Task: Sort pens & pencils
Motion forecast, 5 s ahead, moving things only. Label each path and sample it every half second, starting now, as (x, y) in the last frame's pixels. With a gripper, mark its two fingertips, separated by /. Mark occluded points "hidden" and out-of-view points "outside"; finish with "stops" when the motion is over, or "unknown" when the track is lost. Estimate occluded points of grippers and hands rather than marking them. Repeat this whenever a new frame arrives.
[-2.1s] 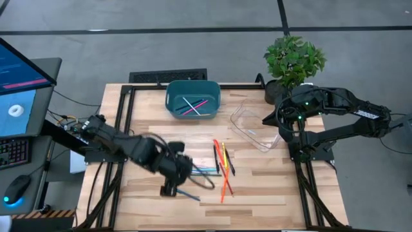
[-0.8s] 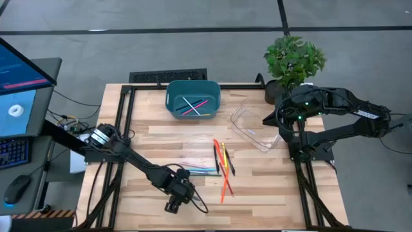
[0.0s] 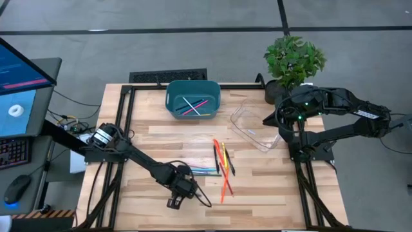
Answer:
dark blue pen: (189, 193) (196, 160) (209, 109) (212, 102) (213, 100) (217, 95) (244, 104) (260, 123) (258, 128) (256, 128) (255, 129)
robot's left gripper: (181, 191)/(181, 192) (193, 166)/(193, 167) (210, 107)/(210, 108) (210, 102)/(210, 103) (213, 103)/(213, 104) (212, 99)/(214, 102) (206, 99)/(211, 107) (203, 105)/(207, 113) (202, 106)/(206, 113) (195, 123)/(199, 130) (189, 153)/(190, 160)
robot's right gripper: (264, 124)/(264, 121) (259, 120)/(259, 117) (233, 117)/(232, 108) (214, 106)/(213, 94) (208, 101)/(208, 99) (213, 93)/(213, 92) (245, 94)/(246, 93) (253, 124)/(253, 123) (250, 125)/(251, 124) (250, 123)/(253, 119) (254, 121)/(258, 116)

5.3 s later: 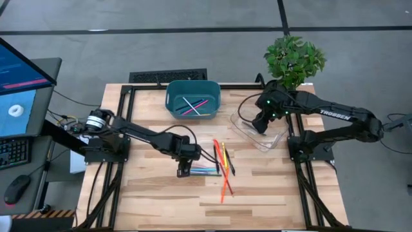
pale pink pen: (192, 165) (197, 156) (201, 147) (208, 127) (215, 105) (218, 103) (225, 101) (240, 104) (255, 114) (255, 130) (254, 132)
robot's left gripper: (189, 158)/(190, 165) (188, 160)/(187, 165) (189, 163)/(189, 163) (204, 129)/(205, 130) (215, 108)/(215, 109) (218, 105)/(219, 106) (218, 105)/(218, 106) (216, 105)/(217, 107) (209, 110)/(212, 117) (208, 112)/(211, 118) (204, 118)/(208, 124)
robot's right gripper: (254, 122)/(258, 116) (254, 122)/(258, 117) (253, 123)/(257, 118) (239, 119)/(240, 114) (229, 107)/(228, 98) (219, 106)/(219, 96) (219, 101)/(218, 99) (223, 92)/(223, 91) (250, 112)/(251, 112) (257, 126)/(258, 125) (256, 129)/(258, 127)

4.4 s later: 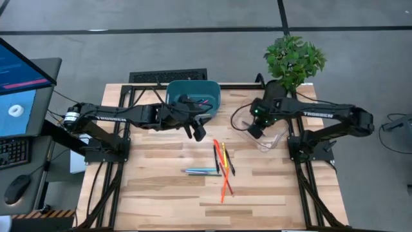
dark green pencil: (205, 175) (205, 175) (205, 175) (205, 175) (205, 175) (205, 175) (205, 175) (205, 175) (207, 178) (210, 180) (191, 181)
black pen: (216, 159) (216, 159) (216, 159) (216, 159) (216, 159) (216, 159) (216, 159) (216, 159) (215, 151) (212, 139) (212, 139)
robot's left gripper: (208, 112)/(211, 118) (205, 116)/(209, 122) (193, 136)/(195, 143) (190, 168)/(191, 175) (192, 179)/(192, 186) (192, 176)/(193, 182) (192, 174)/(193, 181) (192, 175)/(193, 181) (190, 176)/(190, 178) (196, 182)/(196, 182) (194, 159)/(194, 159)

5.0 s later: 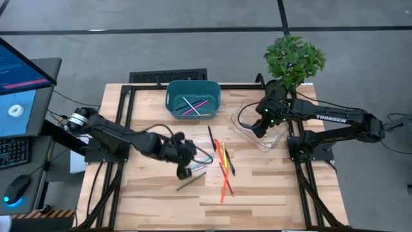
dark green pencil: (191, 181) (191, 181) (191, 181) (191, 181) (192, 180) (195, 163) (196, 119) (192, 104) stops
robot's left gripper: (194, 159)/(194, 159) (181, 180)/(182, 184) (184, 183)/(188, 190) (182, 184)/(186, 190) (182, 186)/(182, 187) (189, 175)/(189, 175) (190, 120)/(190, 120) (184, 102)/(184, 102) (184, 102)/(184, 105) (194, 110)/(195, 117) (203, 142)/(205, 149)

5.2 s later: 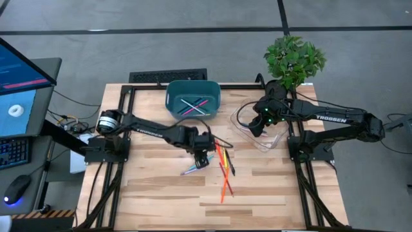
light blue pen: (202, 162) (202, 162) (202, 162) (202, 162) (205, 148) (209, 118) (210, 99) (211, 95) (213, 94) (224, 92) (253, 104)
robot's left gripper: (202, 148)/(204, 154) (200, 153)/(203, 159) (200, 157)/(202, 163) (196, 161)/(197, 163) (203, 156)/(203, 157) (206, 115)/(207, 116) (210, 99)/(211, 100) (211, 97)/(212, 98) (211, 96)/(212, 97) (208, 95)/(211, 101) (196, 103)/(202, 111)
robot's right gripper: (249, 125)/(253, 120) (249, 125)/(253, 120) (250, 125)/(254, 121) (250, 125)/(254, 121) (249, 125)/(252, 121) (231, 118)/(231, 112) (230, 97)/(228, 88) (213, 102)/(210, 89) (210, 94)/(210, 92) (221, 80)/(221, 79) (250, 105)/(251, 104)

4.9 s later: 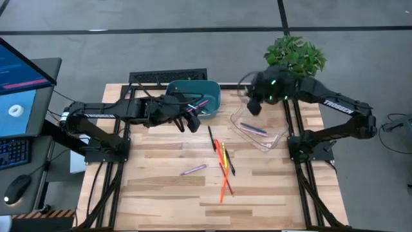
light blue pen: (253, 101) (253, 118) (254, 132) (254, 133) (254, 133) (254, 133) (254, 133) hidden (254, 133) stops
lavender pen: (194, 170) (194, 170) (194, 170) (194, 170) (194, 170) (194, 170) (199, 167) (205, 130) (210, 127) stops
robot's left gripper: (199, 98)/(205, 107) (190, 116)/(195, 123) (187, 127)/(191, 135) (191, 159)/(193, 167) (199, 168)/(201, 176) (192, 170)/(193, 174) (200, 170)/(200, 171) (206, 130)/(207, 131) (213, 126)/(214, 127) (212, 126)/(213, 127) (206, 128)/(209, 133)
robot's right gripper: (245, 96)/(245, 94) (256, 121)/(257, 120) (254, 125)/(258, 121) (249, 120)/(254, 114) (250, 123)/(255, 116) (249, 124)/(254, 118) (238, 130)/(240, 124) (227, 130)/(226, 122) (213, 128)/(211, 117) (209, 123)/(208, 121) (209, 123)/(208, 120)

